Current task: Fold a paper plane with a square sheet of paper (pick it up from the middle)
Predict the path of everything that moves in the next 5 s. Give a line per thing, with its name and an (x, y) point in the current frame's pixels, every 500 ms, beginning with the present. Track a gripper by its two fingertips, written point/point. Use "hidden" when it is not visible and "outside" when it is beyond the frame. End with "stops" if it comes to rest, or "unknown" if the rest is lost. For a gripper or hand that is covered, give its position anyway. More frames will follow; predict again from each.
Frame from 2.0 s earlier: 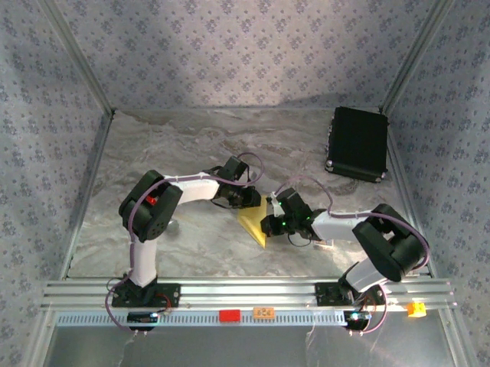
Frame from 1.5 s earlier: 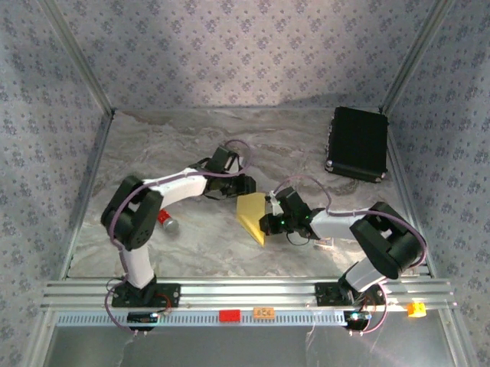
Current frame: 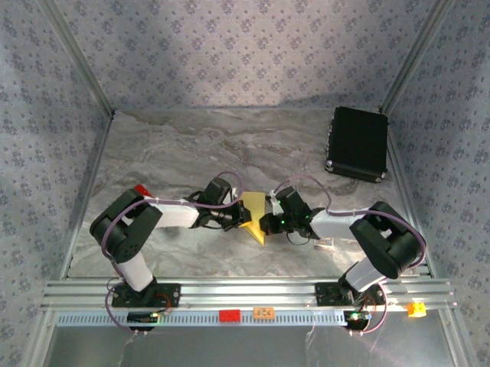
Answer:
robot's right gripper: (261, 224)/(261, 224) (261, 224)/(261, 224) (262, 216)/(268, 216) (250, 229)/(251, 229) (250, 236)/(251, 236) (255, 241)/(256, 241) (258, 244)/(260, 244) (254, 234)/(255, 233) (248, 232)/(249, 232) (253, 238)/(255, 238) (263, 246)/(265, 246)

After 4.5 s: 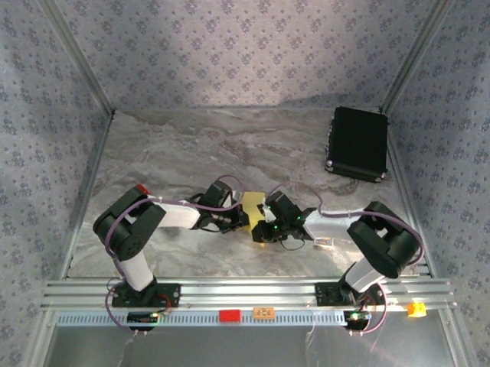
robot's left gripper: (249, 224)/(249, 224) (249, 224)/(249, 224) (249, 224)/(249, 224) (249, 224)/(249, 224) (252, 224)/(252, 224) (251, 227)/(251, 227) (242, 218)/(242, 218) (232, 214)/(233, 214) (243, 219)/(243, 219) (238, 218)/(238, 218) (233, 214)/(234, 213)
robot's right gripper: (253, 237)/(255, 237) (263, 246)/(265, 246) (257, 230)/(259, 230) stops

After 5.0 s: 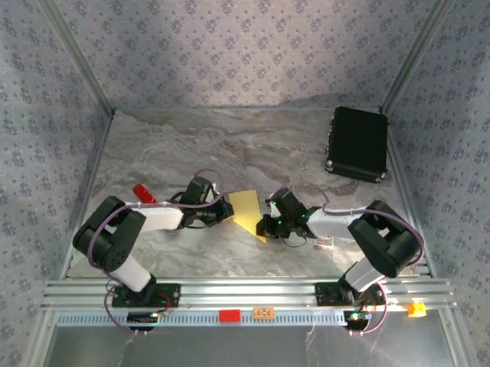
robot's left gripper: (233, 214)/(234, 213) (244, 219)/(244, 219) (244, 220)/(244, 220) (244, 220)/(244, 220) (245, 220)/(245, 220) (245, 220)/(245, 220) (238, 212)/(244, 210) (231, 215)/(237, 212) (230, 214)/(237, 211) (229, 214)/(240, 208) (234, 214)/(242, 209)
robot's right gripper: (257, 232)/(258, 232) (258, 233)/(259, 233) (249, 227)/(250, 227) (252, 234)/(255, 235) (266, 240)/(268, 241) (272, 236)/(275, 237) (262, 223)/(269, 225) (262, 222)/(265, 223) (263, 221)/(264, 221) stops

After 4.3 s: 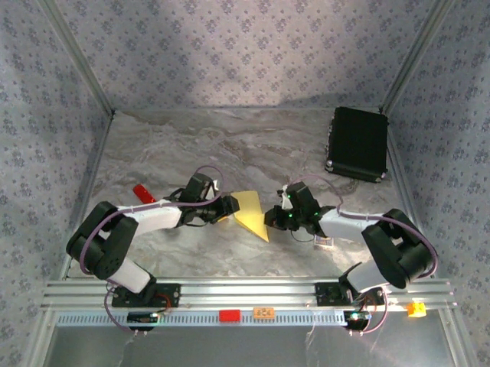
robot's left gripper: (228, 215)/(239, 209) (231, 214)/(242, 208) (239, 211)/(243, 208) (242, 208)/(245, 205) stops
robot's right gripper: (264, 220)/(265, 220) (265, 219)/(266, 219) (265, 219)/(267, 220) (268, 214)/(276, 216) (258, 227)/(268, 223) (254, 234)/(261, 226) (256, 231)/(260, 226) stops

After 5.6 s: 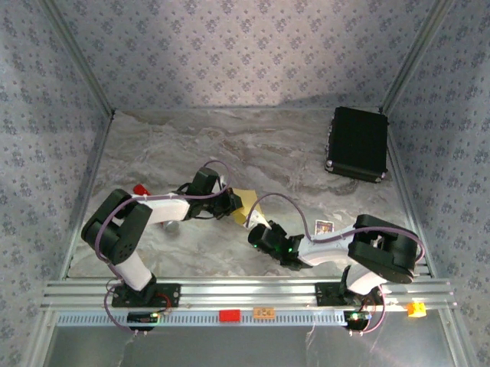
robot's left gripper: (243, 207)/(243, 206) (242, 207)/(244, 206) (229, 204)/(241, 195) (228, 204)/(240, 196) (229, 205)/(238, 199) (237, 206)/(240, 204) (246, 206)/(249, 204) (250, 204)/(252, 202) stops

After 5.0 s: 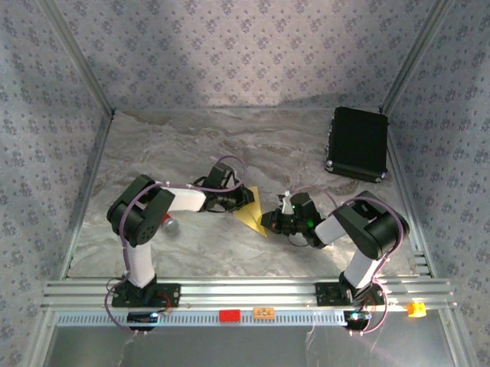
robot's right gripper: (259, 221)/(259, 221) (259, 221)/(259, 221) (260, 221)/(262, 223) (263, 227)/(264, 228) (262, 229)/(265, 230) (265, 231)/(265, 231) (267, 234)/(268, 234) (267, 225)/(270, 226) (253, 216)/(254, 216) (255, 222)/(255, 222) (257, 225)/(257, 225)

